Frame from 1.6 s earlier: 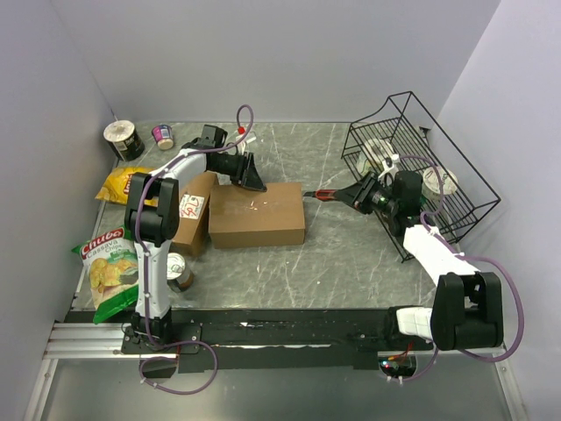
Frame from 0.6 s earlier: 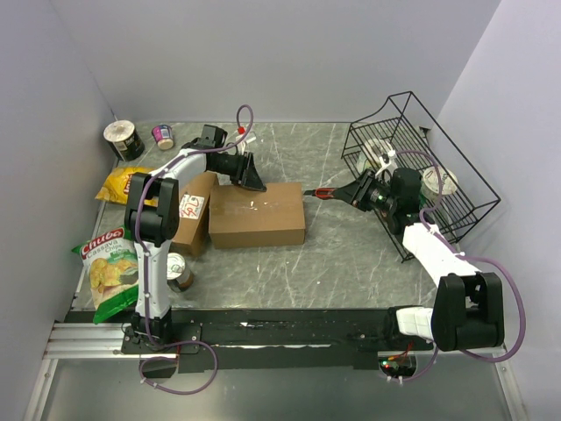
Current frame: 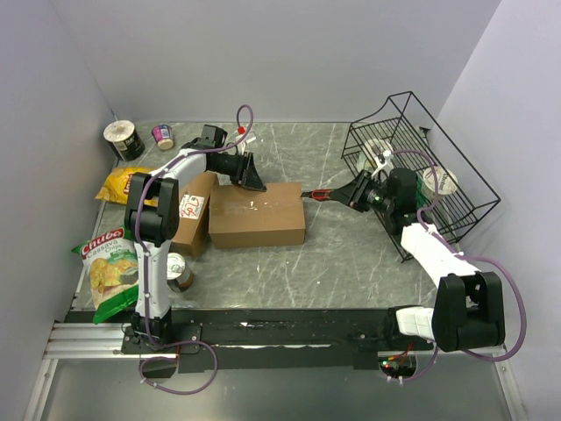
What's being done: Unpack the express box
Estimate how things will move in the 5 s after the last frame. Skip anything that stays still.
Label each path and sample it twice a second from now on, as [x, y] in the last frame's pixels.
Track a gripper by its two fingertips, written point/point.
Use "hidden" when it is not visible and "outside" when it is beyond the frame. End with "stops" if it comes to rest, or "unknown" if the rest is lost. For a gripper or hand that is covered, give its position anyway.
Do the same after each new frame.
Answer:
red and black utility knife: [332, 195] [333, 194] [333, 194] [333, 195] [333, 196] [333, 198] [334, 203] [335, 206] [333, 192] [333, 196] [336, 200]
robot's right gripper: [330, 193]/[333, 195] [332, 192]/[335, 193] [333, 191]/[337, 192] [334, 191]/[337, 193] [332, 193]/[335, 194] [330, 198]/[334, 199] [331, 203]/[334, 203] [335, 205]/[339, 207] [330, 190]/[333, 192] [330, 195]/[333, 197] [331, 203]/[335, 204]

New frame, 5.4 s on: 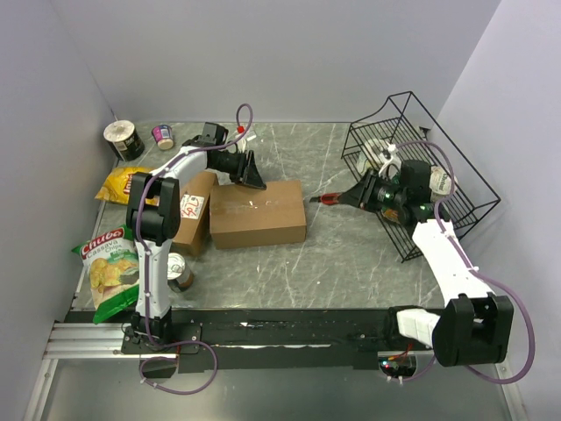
red and black utility knife: [340, 198] [338, 186] [333, 186] [332, 189] [333, 192] [338, 190] [332, 190] stops
robot's right gripper: [339, 197]/[343, 198] [336, 184]/[339, 186] [330, 185]/[334, 186] [330, 188]/[333, 189] [330, 191]/[334, 192] [335, 189]/[339, 191] [330, 189]/[334, 190] stops

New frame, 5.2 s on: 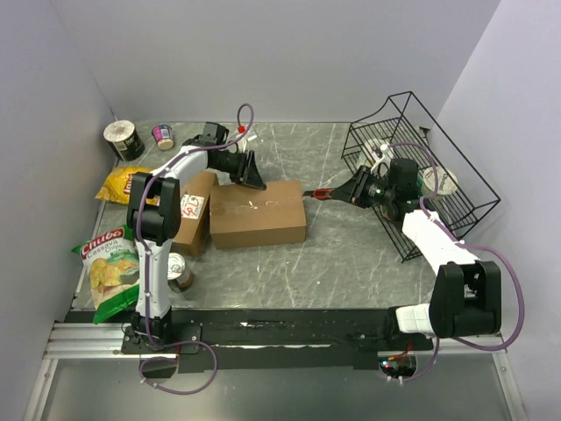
red and black utility knife: [334, 194] [334, 198] [335, 198] [337, 192] [338, 190] [337, 192] [336, 193] [336, 194] [337, 198] [339, 206] [344, 197]
robot's right gripper: [331, 194]/[334, 195] [332, 198]/[335, 199] [334, 203]/[337, 205] [337, 190]/[339, 192] [337, 188]/[340, 190] [335, 192]/[338, 194] [334, 192]/[337, 194] [334, 193]/[337, 196] [335, 196]/[337, 198] [338, 206]/[341, 207] [346, 193]/[349, 194]

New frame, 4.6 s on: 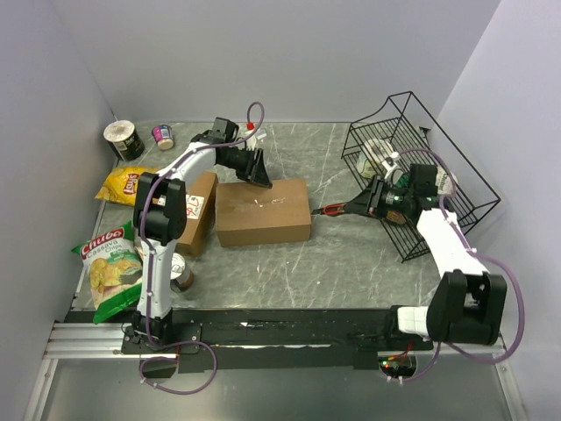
red and black utility knife: [342, 209] [344, 193] [341, 188] [341, 188] [340, 189] [339, 189] [339, 192] [340, 204] [341, 199] [342, 193] [342, 190]
robot's right gripper: [344, 207]/[346, 208] [344, 192]/[347, 193] [340, 187]/[343, 188] [339, 188]/[342, 190] [338, 189]/[341, 190] [337, 189]/[340, 191] [336, 192]/[339, 193] [337, 204]/[341, 205] [340, 195]/[343, 196] [341, 191]/[343, 193] [341, 189]/[344, 191]

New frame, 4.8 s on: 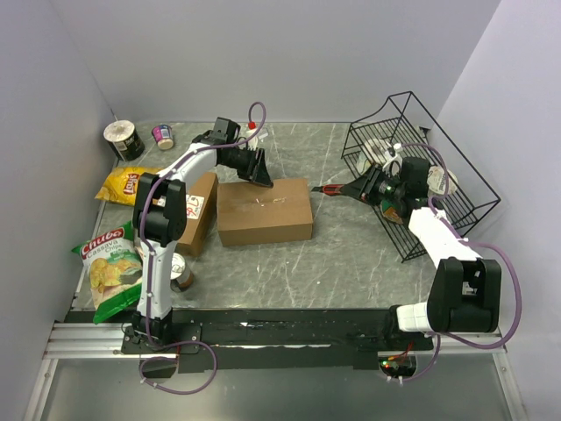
red and black utility knife: [343, 189] [342, 192] [341, 194] [342, 201] [344, 200] [343, 195] [343, 192] [343, 194] [343, 199] [345, 212] hidden
robot's right gripper: [342, 188]/[345, 190] [341, 190]/[343, 193] [340, 193]/[342, 195] [340, 202]/[343, 204] [342, 196]/[345, 199] [343, 193]/[345, 196] [344, 190]/[346, 193] [342, 192]/[344, 195] [341, 198]/[343, 200] [341, 215]/[344, 216] [359, 196]/[363, 192]

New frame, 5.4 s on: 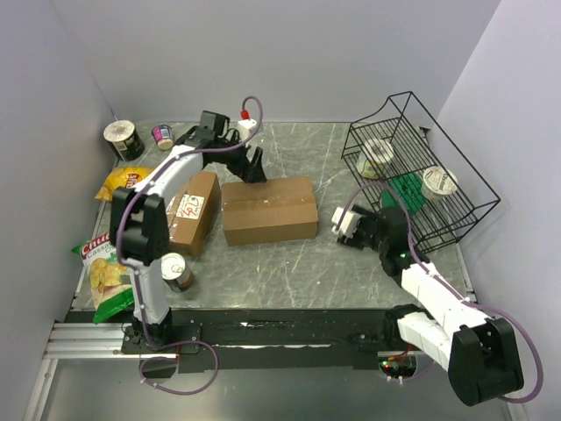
plain brown cardboard box: [269, 210] [269, 210] [269, 210] [269, 211] [269, 211] [271, 214] [280, 224] [284, 231] [287, 234] [293, 224] [293, 215]
robot's left gripper: [252, 167]/[267, 180] [243, 178]/[255, 194] [232, 180]/[245, 194] [225, 179]/[240, 194] [228, 169]/[244, 182] [238, 192]/[245, 206] [244, 212]/[248, 228] [245, 220]/[252, 239] [256, 248]/[258, 252] [260, 236]/[260, 236] [250, 226]/[250, 226]
robot's right gripper: [346, 230]/[355, 212] [313, 192]/[322, 163] [300, 207]/[304, 191] [301, 212]/[300, 197] [298, 228]/[294, 213] [299, 212]/[303, 194] [290, 187]/[300, 173] [291, 190]/[301, 177] [291, 192]/[302, 180] [293, 188]/[305, 177] [293, 198]/[300, 178]

